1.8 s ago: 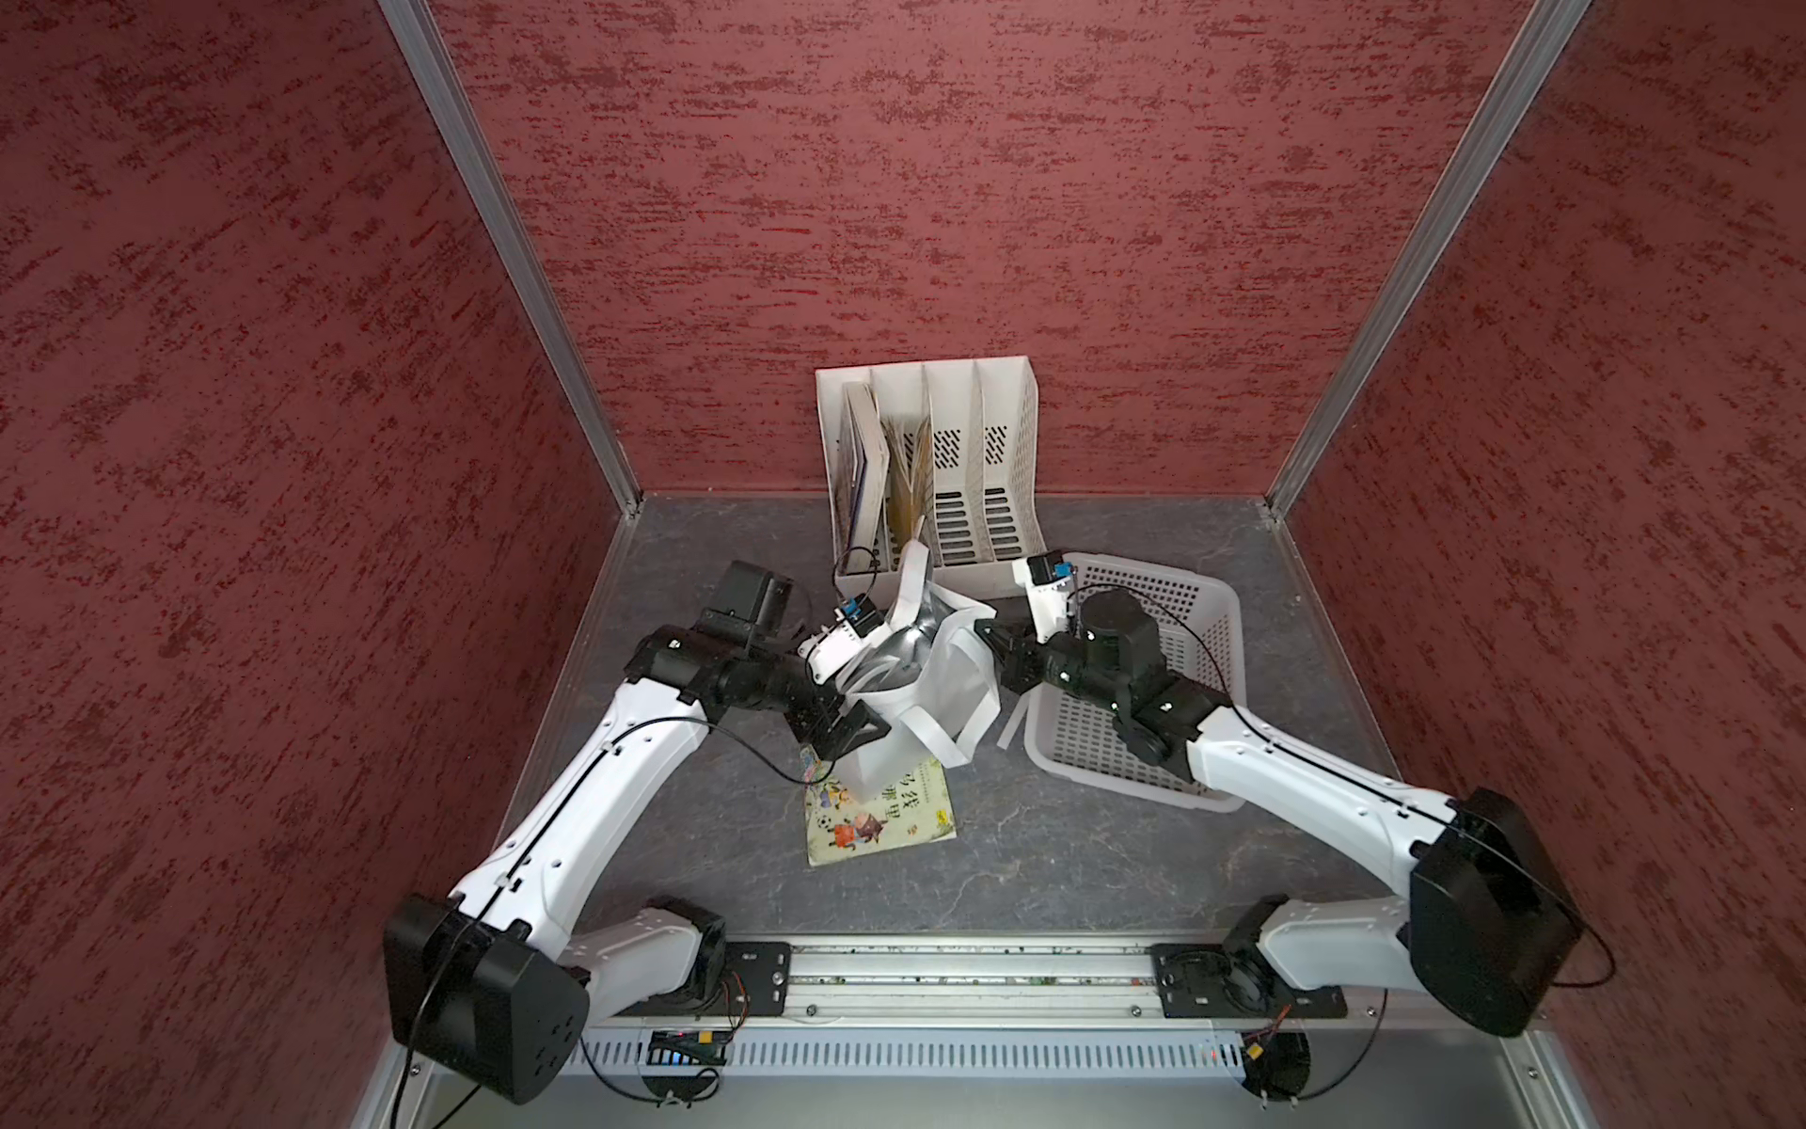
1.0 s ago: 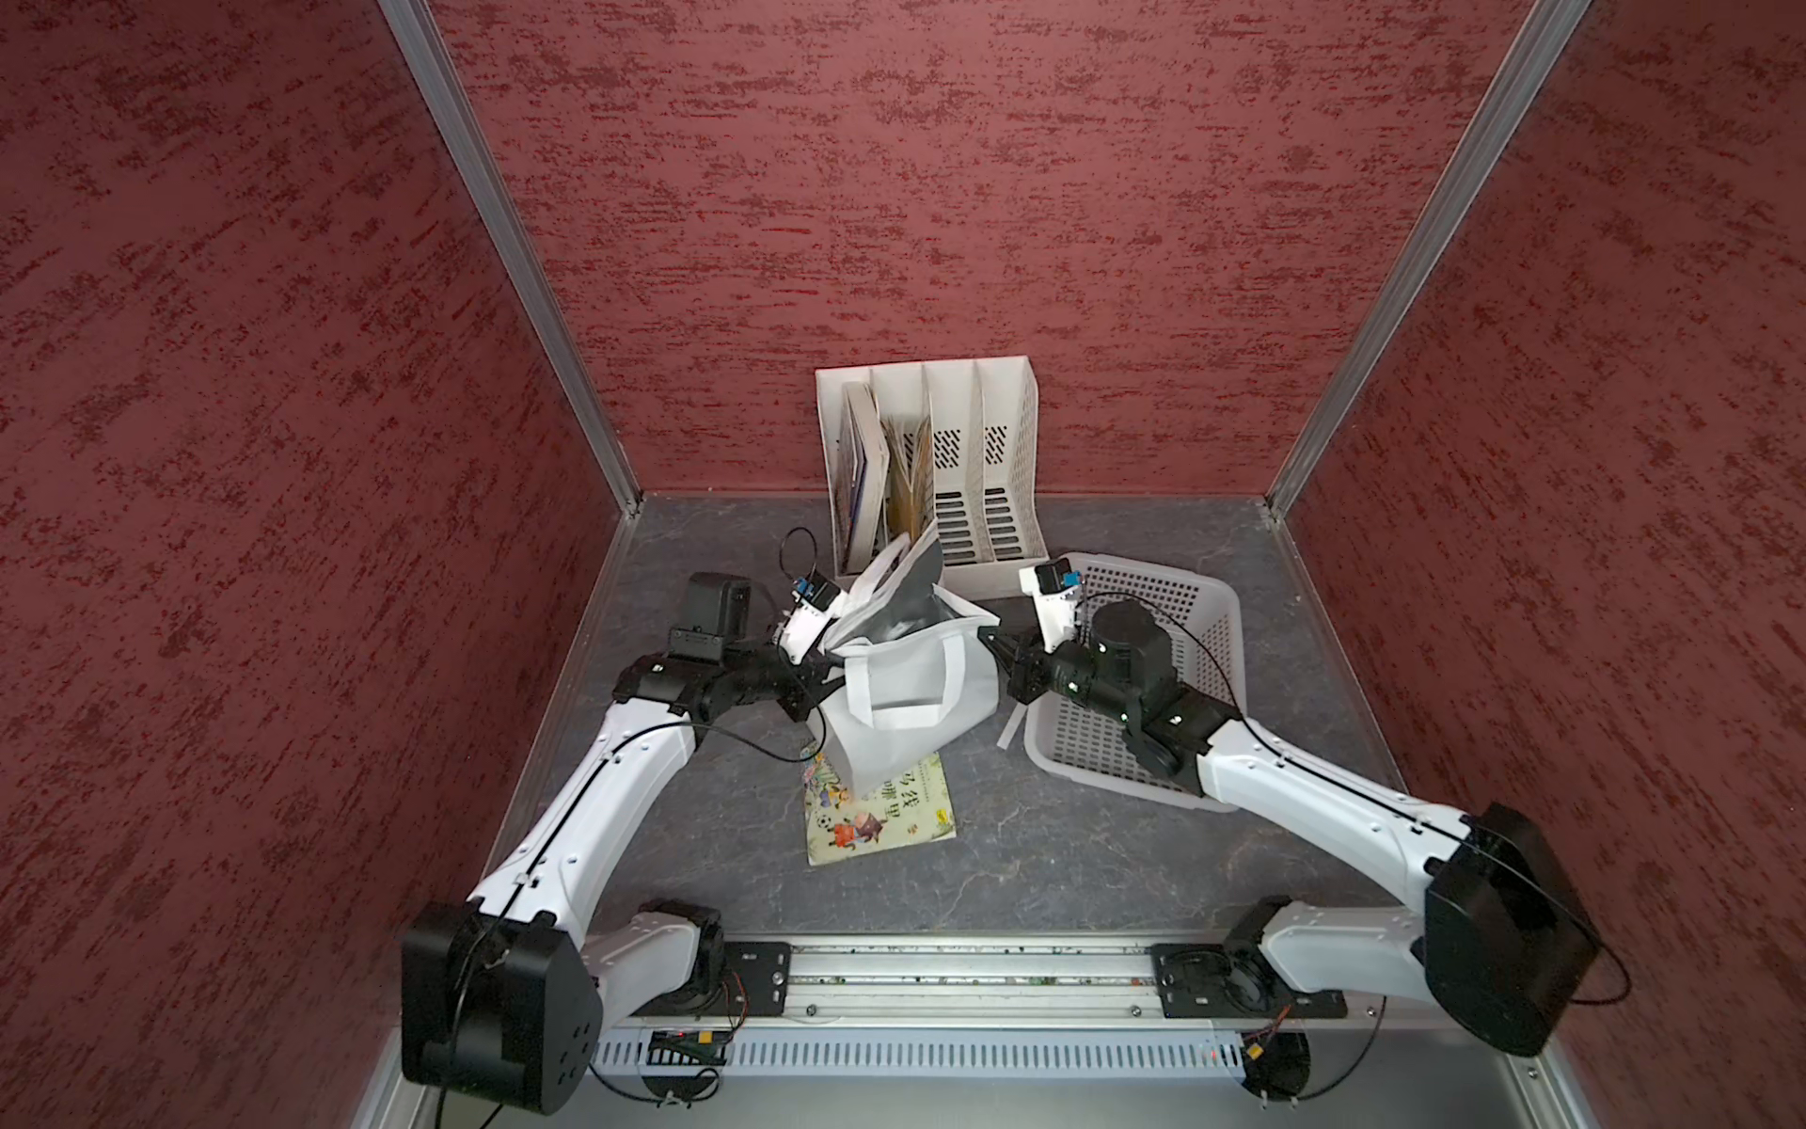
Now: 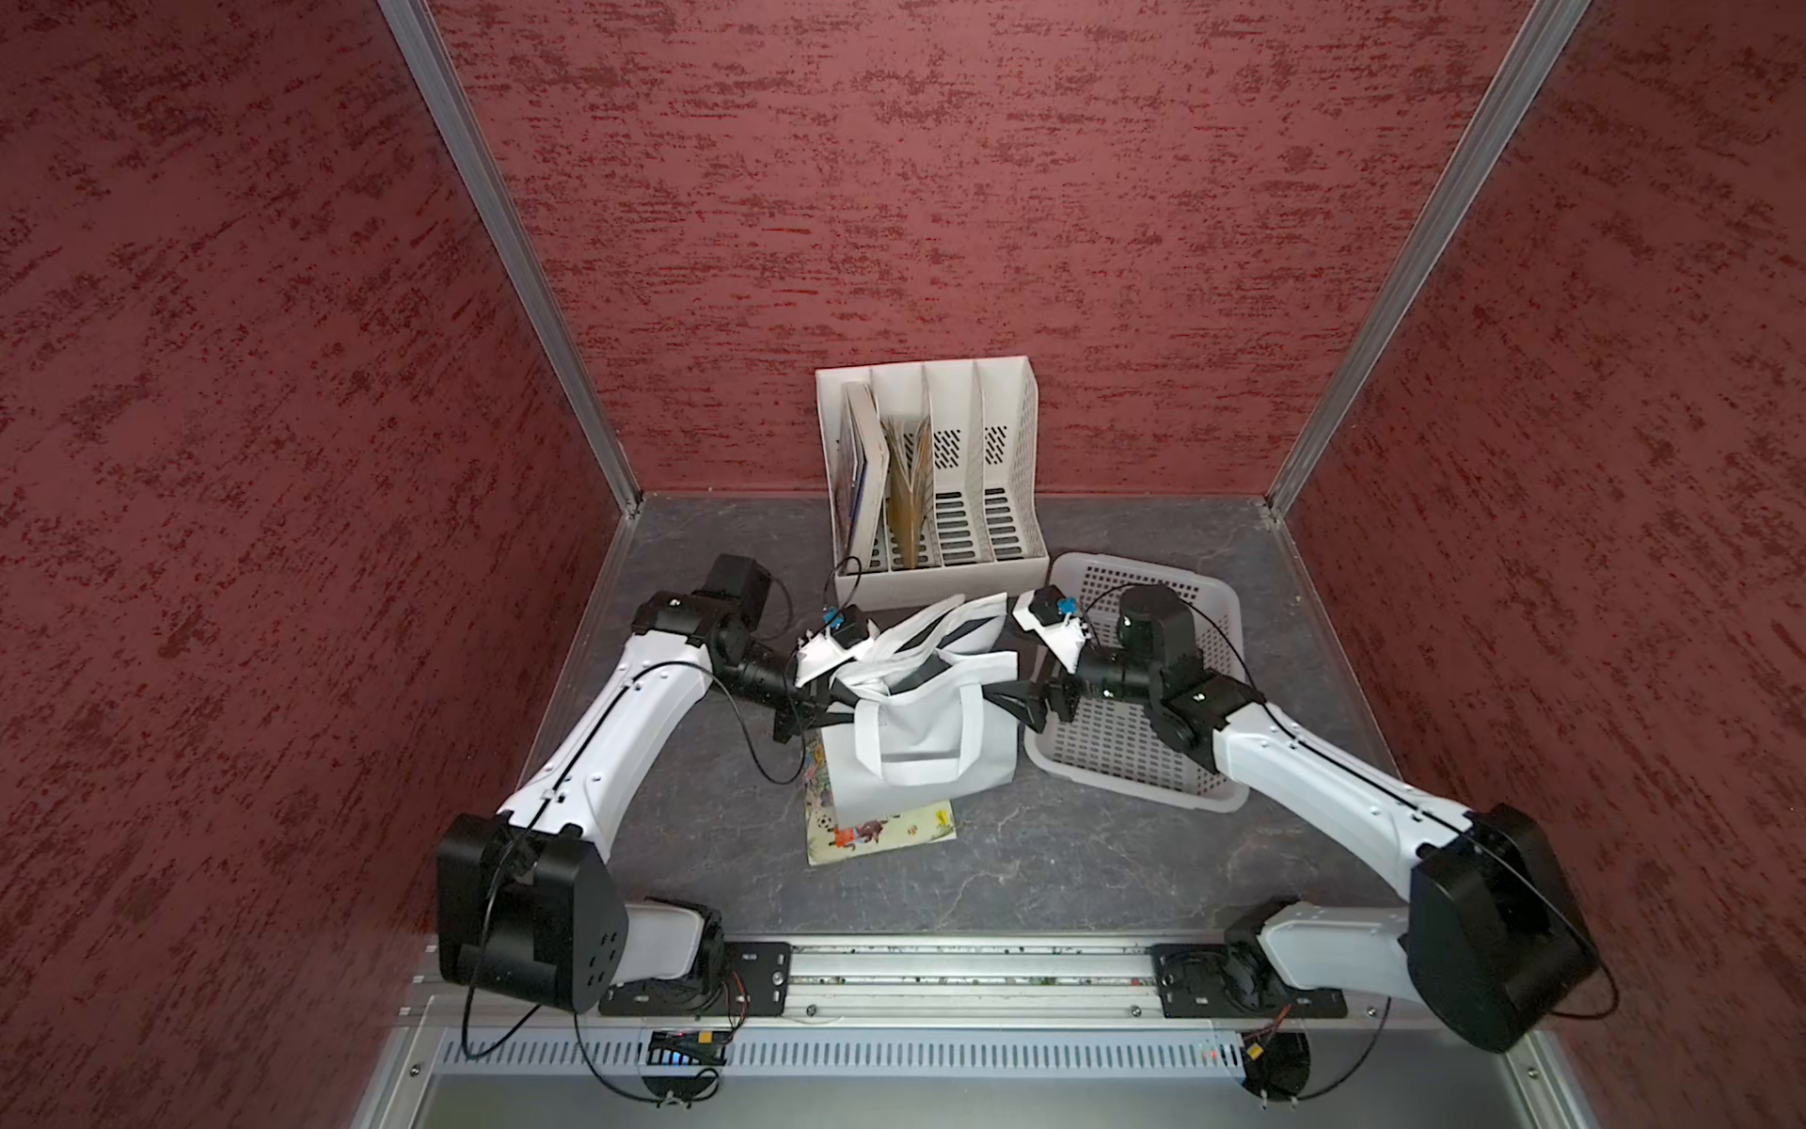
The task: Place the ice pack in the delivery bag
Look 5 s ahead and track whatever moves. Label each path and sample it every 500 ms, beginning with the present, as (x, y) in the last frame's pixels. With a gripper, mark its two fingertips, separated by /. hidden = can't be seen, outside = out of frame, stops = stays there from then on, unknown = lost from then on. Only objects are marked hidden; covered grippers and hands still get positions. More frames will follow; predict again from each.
robot's left gripper: (874, 715)/(874, 717) (865, 711)/(865, 713) (866, 692)/(871, 725) (858, 700)/(865, 737) (850, 706)/(854, 724) (810, 656)/(833, 700) (813, 578)/(841, 605) (861, 620)/(883, 647) (876, 645)/(896, 676) (882, 646)/(905, 684) (890, 657)/(914, 699)
robot's right gripper: (981, 689)/(1007, 630) (978, 684)/(982, 632) (978, 698)/(978, 674) (985, 710)/(987, 677) (990, 708)/(990, 706) stops

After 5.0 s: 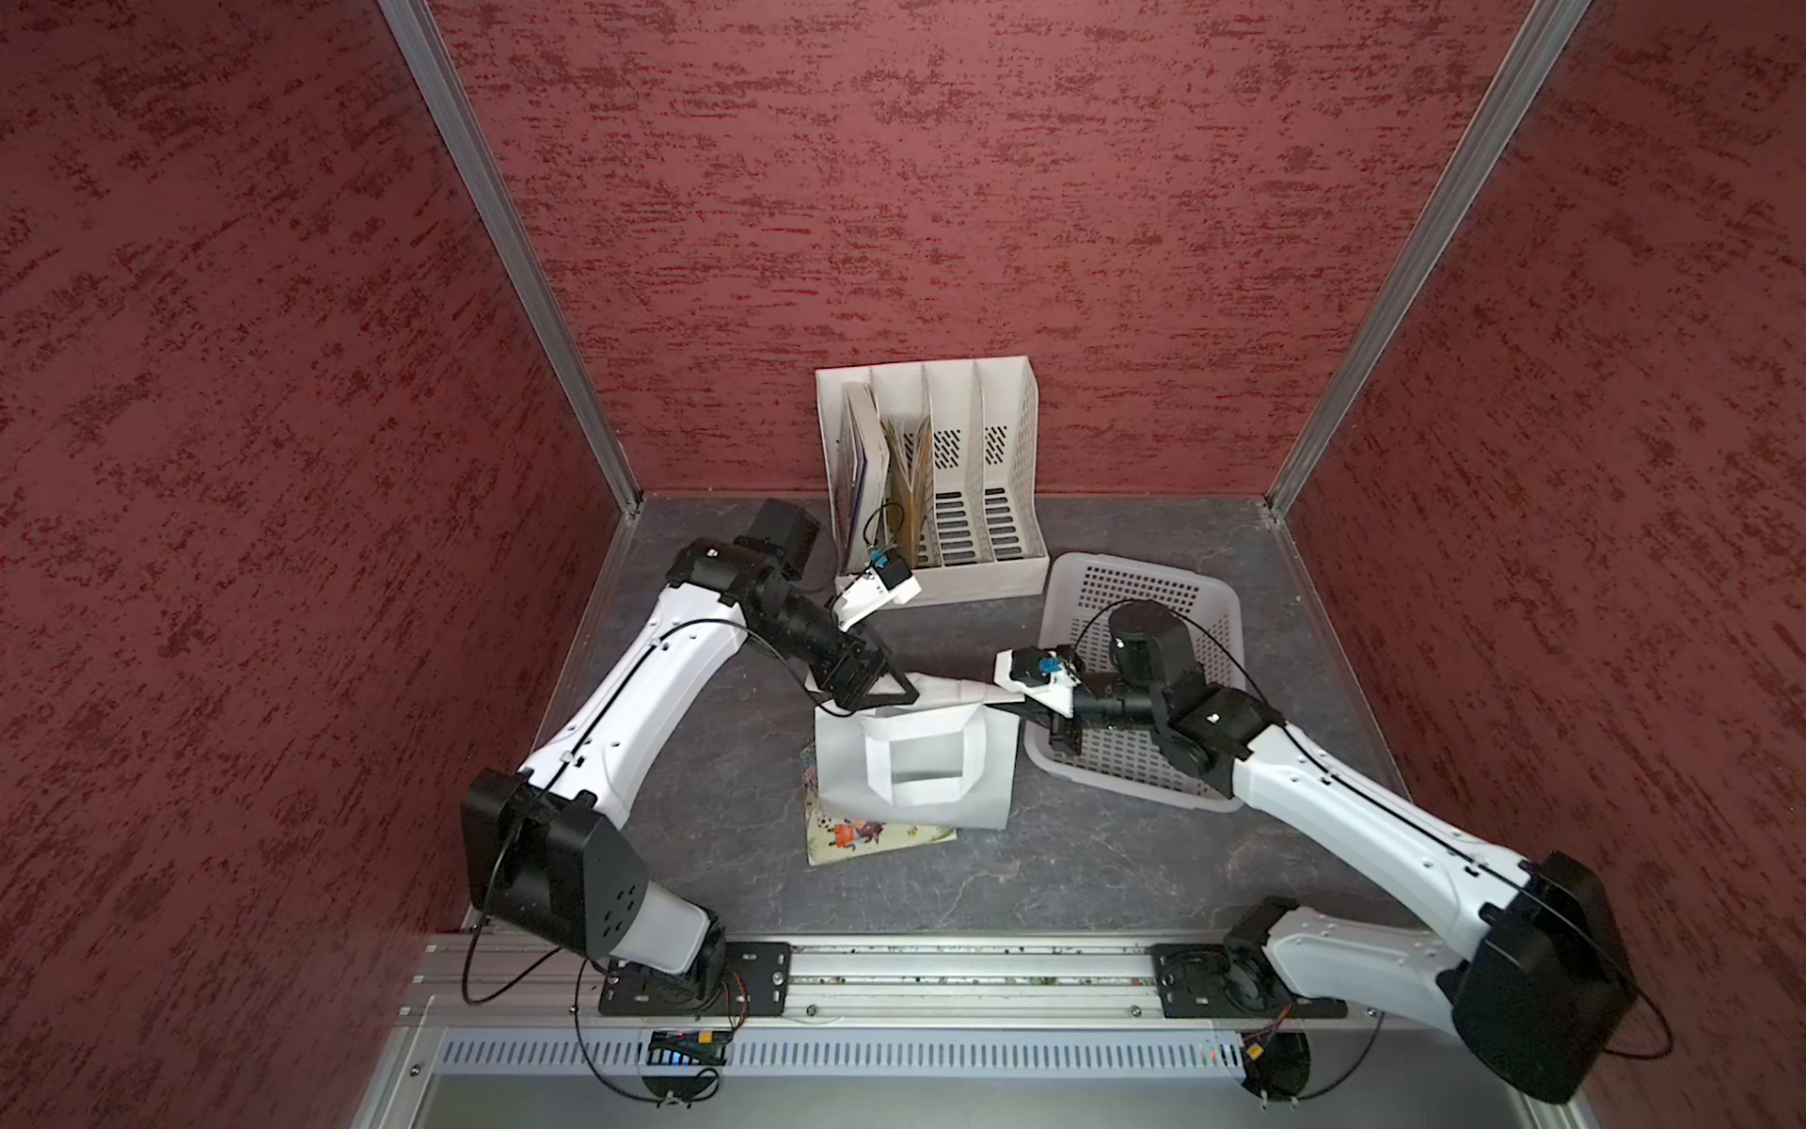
robot's left gripper: (890, 657)/(914, 699) (896, 653)/(919, 694) (907, 659)/(920, 680) (901, 659)/(911, 676) (902, 658)/(913, 675) (903, 662)/(915, 679) (893, 655)/(914, 686) (811, 639)/(855, 702) (821, 647)/(859, 702) (863, 652)/(878, 714) (865, 684)/(866, 685)
robot's right gripper: (985, 701)/(985, 699) (985, 700)/(986, 698) (986, 700)/(986, 698) (999, 722)/(1009, 678) (985, 701)/(1015, 646) (964, 697)/(980, 667) (977, 696)/(978, 694) (987, 698)/(987, 696) stops

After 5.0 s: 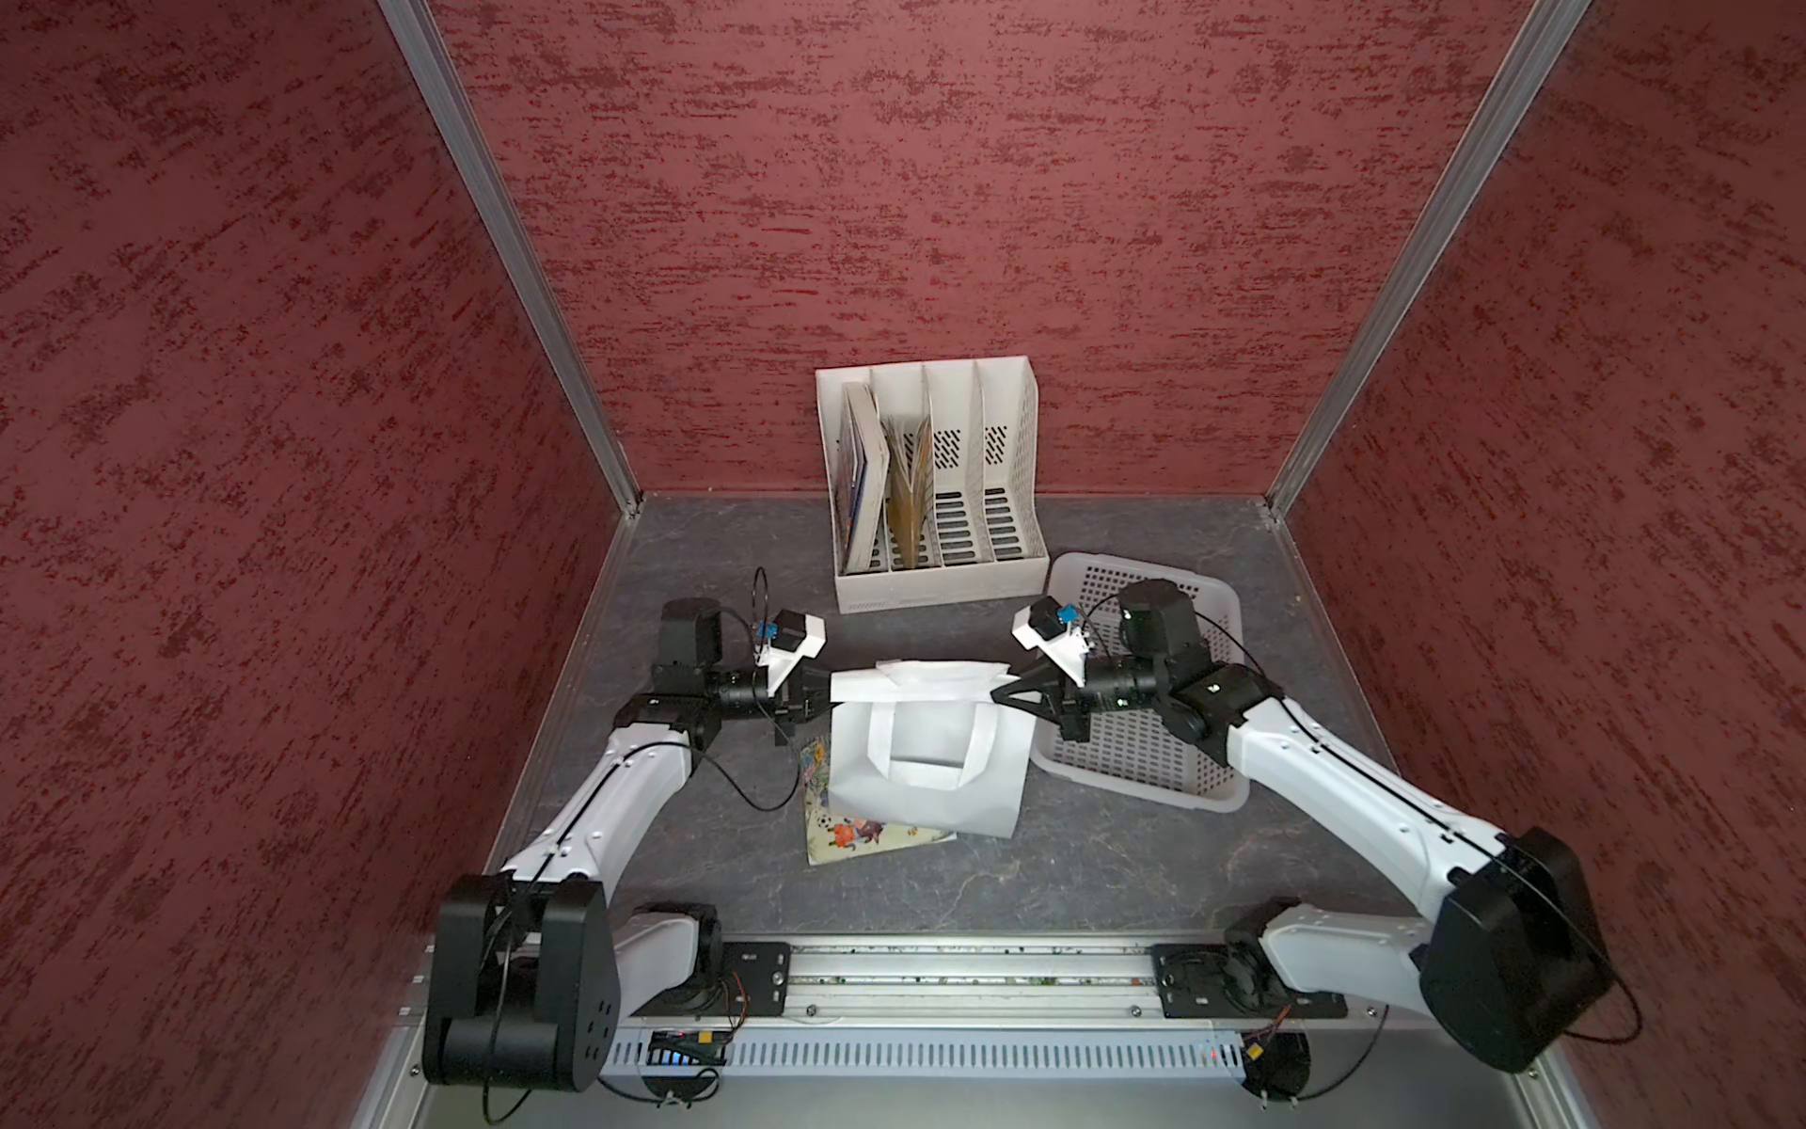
white delivery bag: (928, 748) (934, 742) (934, 742) (936, 741) (937, 739) (942, 739) (945, 744) (952, 741) (952, 744) (942, 725) (931, 700)
colorful picture book: (878, 799) (878, 799) (878, 799) (878, 799) (878, 799) (878, 799) (878, 799) (880, 792) (880, 790) (874, 777) (867, 761)
robot's left gripper: (865, 684)/(866, 685) (797, 620)/(822, 675) (859, 604)/(882, 643) (874, 654)/(889, 679) (884, 672)/(884, 673) (888, 676)/(889, 678) (895, 658)/(904, 695) (933, 670)/(933, 672) (924, 675)/(925, 679) (904, 673)/(904, 674) (880, 647)/(881, 648)
robot's right gripper: (994, 694)/(995, 692) (999, 690)/(999, 688) (999, 690)/(999, 688) (999, 690)/(999, 688) (1000, 695)/(1002, 681) (954, 689)/(958, 655) (950, 676)/(950, 674) (962, 685)/(965, 669) (982, 681)/(983, 679) (1007, 690)/(1007, 689) (979, 647)/(980, 646)

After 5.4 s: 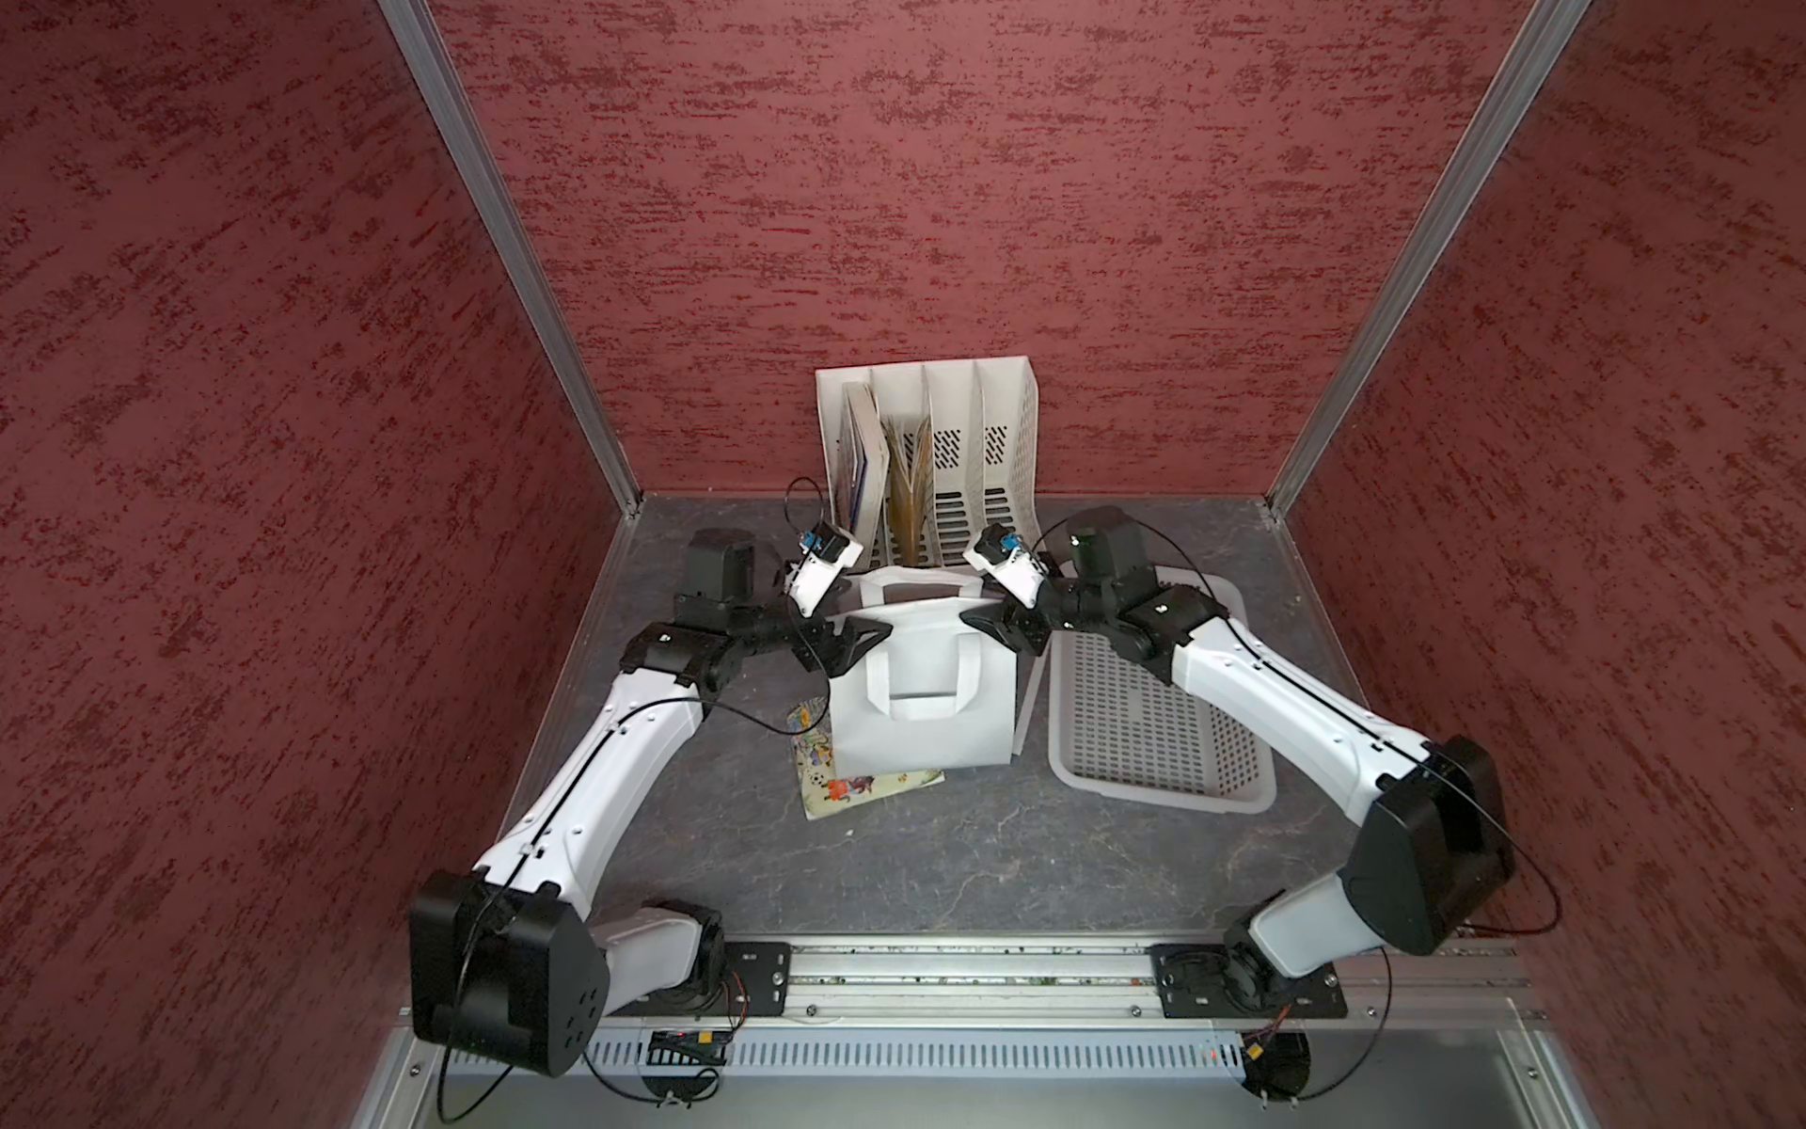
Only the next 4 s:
perforated plastic basket: (1157, 683) (1157, 683) (1157, 683) (1157, 683) (1148, 673) (1132, 663) stops
robot's left gripper: (849, 585)/(888, 628) (692, 599)/(772, 601) (667, 645)/(743, 630) (658, 679)/(732, 664) (652, 681)/(723, 664) (701, 640)/(767, 634) stops
robot's right gripper: (964, 616)/(981, 582) (1141, 617)/(1219, 602) (1254, 645)/(1318, 687) (1264, 640)/(1330, 678) (1247, 650)/(1313, 685) (1183, 617)/(1248, 629) (1154, 614)/(1221, 618) (1158, 627)/(1226, 630) (1160, 629)/(1229, 633)

